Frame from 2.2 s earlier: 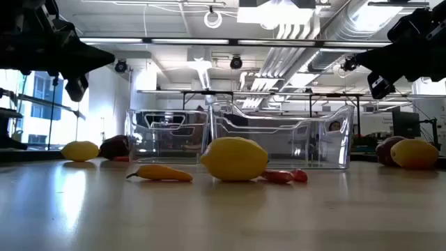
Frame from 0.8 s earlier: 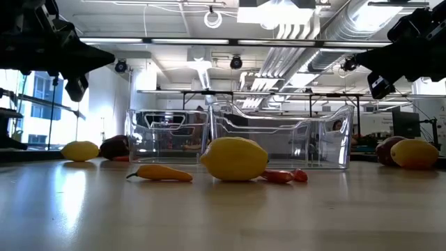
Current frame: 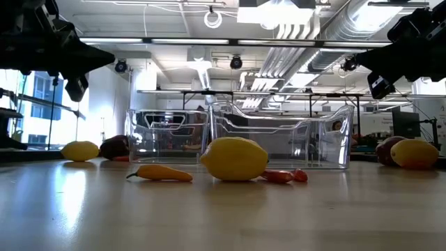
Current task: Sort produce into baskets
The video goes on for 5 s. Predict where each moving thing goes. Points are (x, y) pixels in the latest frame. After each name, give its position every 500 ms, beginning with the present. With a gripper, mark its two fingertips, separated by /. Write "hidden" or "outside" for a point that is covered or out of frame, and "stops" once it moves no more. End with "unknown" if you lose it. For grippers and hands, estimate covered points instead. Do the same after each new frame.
yellow lemon: (415, 153) (415, 153) (415, 153) (415, 153) (415, 153) (415, 153) (415, 153) (415, 153) (376, 130) (328, 100) (289, 76)
robot's right gripper: (357, 60)/(357, 60) (351, 64)/(351, 64) (359, 12)/(359, 12) (334, 56)/(334, 56) (376, 106)/(381, 106) (389, 118)/(406, 116) (397, 136)/(402, 133) (415, 143)/(415, 141) (411, 156)/(416, 152) (383, 116)/(389, 118) (276, 84)/(285, 92)

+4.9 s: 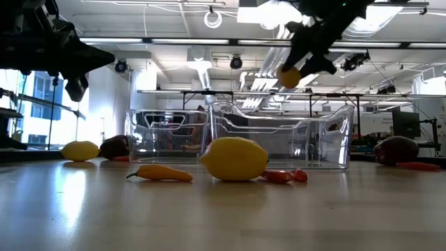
yellow lemon: hidden hidden hidden hidden hidden hidden hidden hidden (340, 29) (299, 84) (259, 139)
robot's right gripper: (283, 75)/(291, 83) (270, 99)/(279, 107) (264, 89)/(283, 109) (314, 24)/(331, 63) outside outside outside outside (323, 29)/(335, 48) (267, 82)/(276, 89) (254, 94)/(272, 107)

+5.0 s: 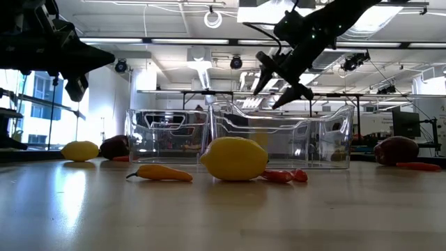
yellow lemon: (259, 139) (259, 145) (260, 151) stops
yellow lemon: (235, 159) (235, 159) (235, 159) (235, 159) (235, 159) (228, 118) (216, 49) (249, 78) (251, 106) (245, 131) (240, 151)
robot's left gripper: (115, 60)/(115, 60) (115, 60)/(115, 60) (116, 40)/(116, 40) outside (113, 27)/(104, 6) (115, 33)/(107, 14) outside outside outside (108, 41)/(118, 35) (72, 108)/(86, 109)
robot's right gripper: (254, 94)/(272, 107) (240, 17)/(253, 49) outside/(245, 52) (236, 52)/(251, 97) (234, 120)/(239, 130) (230, 166)/(236, 162) (213, 44)/(217, 45) (247, 77)/(256, 79) (255, 92)/(266, 98) (256, 86)/(273, 96) (255, 84)/(269, 95)

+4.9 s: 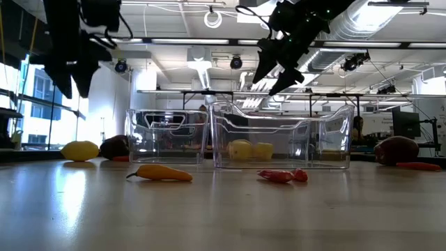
yellow lemon: (80, 151) (80, 151) (80, 151) (73, 150) (66, 149) (97, 105) (176, 80) (227, 110) (242, 131) (258, 152) (260, 152)
robot's left gripper: (71, 99)/(84, 99) (80, 127)/(90, 127) (83, 141)/(91, 142) (81, 151)/(89, 152) (78, 150)/(85, 151) (92, 98)/(99, 95) (185, 80)/(191, 75) (226, 105)/(234, 102) (219, 90)/(230, 83) (158, 34)/(164, 8) outside
robot's right gripper: (255, 84)/(270, 95) (254, 84)/(270, 95) (252, 82)/(267, 94) (251, 82)/(267, 94) (251, 81)/(267, 94) (254, 73)/(267, 86) (262, 28)/(274, 48) (264, 25)/(277, 45) (265, 25)/(277, 45) (266, 28)/(278, 47) (266, 29)/(279, 48)

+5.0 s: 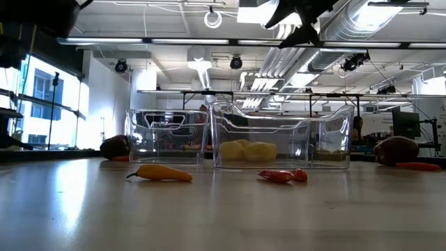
yellow lemon: (260, 152) (260, 152) (260, 152) (260, 152) (260, 152) (260, 152) (260, 152) (266, 152) (274, 152) stops
orange-yellow lemon: hidden hidden hidden hidden (110, 36) (197, 73) (231, 104) (239, 125) (245, 145) (246, 149) (246, 149)
robot's left gripper: outside outside outside outside (56, 62)/(53, 31) (214, 84)/(224, 77) (235, 104)/(246, 96) (224, 91)/(236, 80) (196, 42)/(202, 17) (184, 49)/(193, 25) (183, 44)/(190, 19)
robot's right gripper: (266, 29)/(279, 48) (267, 29)/(278, 48) (270, 33)/(281, 51) (271, 35)/(282, 52) (271, 35)/(282, 52) (263, 24)/(275, 44) (262, 20)/(273, 41) (266, 27)/(279, 47) (307, 55)/(326, 65) (363, 99)/(398, 92) (383, 136)/(427, 134)

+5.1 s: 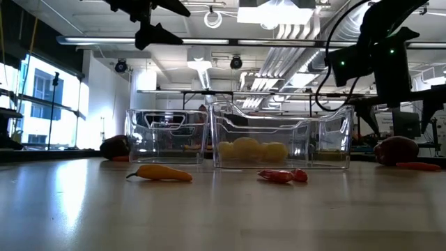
dark red mango: (397, 151) (390, 151) (379, 151) (376, 151) (372, 151) (373, 150) (384, 150) (383, 151) (383, 151) (379, 151) (378, 150)
robot's right gripper: (380, 134)/(423, 133) (375, 141)/(413, 144) (362, 159)/(400, 159) (358, 142)/(395, 142) (350, 133)/(384, 134) (359, 139)/(388, 138) (368, 139)/(393, 141) (360, 121)/(396, 125) (364, 134)/(403, 145) (365, 138)/(406, 149) (362, 151)/(403, 161)

